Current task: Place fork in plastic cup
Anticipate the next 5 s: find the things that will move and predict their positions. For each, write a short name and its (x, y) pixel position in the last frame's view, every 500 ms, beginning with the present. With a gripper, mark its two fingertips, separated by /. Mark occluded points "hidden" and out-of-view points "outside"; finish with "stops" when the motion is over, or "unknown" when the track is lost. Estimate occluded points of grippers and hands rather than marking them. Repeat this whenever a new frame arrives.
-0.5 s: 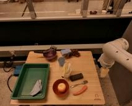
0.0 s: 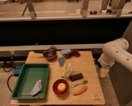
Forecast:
robot's right gripper: (102, 76)/(98, 61) (102, 76)/(98, 61) (102, 77)/(98, 61) (101, 79)/(96, 63) (99, 81)/(93, 65) (95, 84)/(89, 68) (92, 87)/(86, 71) (89, 91)/(84, 75) (88, 92)/(83, 78) (87, 87)/(83, 75) (85, 84)/(82, 77)

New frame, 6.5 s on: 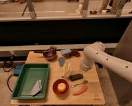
orange carrot: (81, 91) (81, 91) (81, 91) (81, 91) (81, 91) (81, 91) (81, 91) (82, 91) (83, 92) (85, 95) (86, 97)
robot's right gripper: (81, 74)/(79, 70) (84, 85)/(78, 73) (85, 91)/(78, 76) (84, 90)/(78, 77) (83, 87)/(79, 78) (83, 88)/(78, 78) (82, 89)/(77, 79) (82, 89)/(77, 79) (81, 87)/(78, 81) (80, 87)/(78, 82) (81, 88)/(78, 81)

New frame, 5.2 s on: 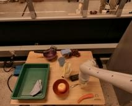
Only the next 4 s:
metal fork: (79, 84) (79, 82) (79, 83) (79, 83) (79, 83) (79, 84) (79, 83) (79, 80) (78, 75)
robot's right gripper: (81, 88)/(78, 81) (82, 87)/(79, 80) (81, 86)/(78, 79) (79, 86)/(76, 80) (78, 84)/(77, 82) (77, 85)/(76, 82) (77, 84)/(77, 83) (77, 80)/(77, 79) (77, 75)/(76, 74)

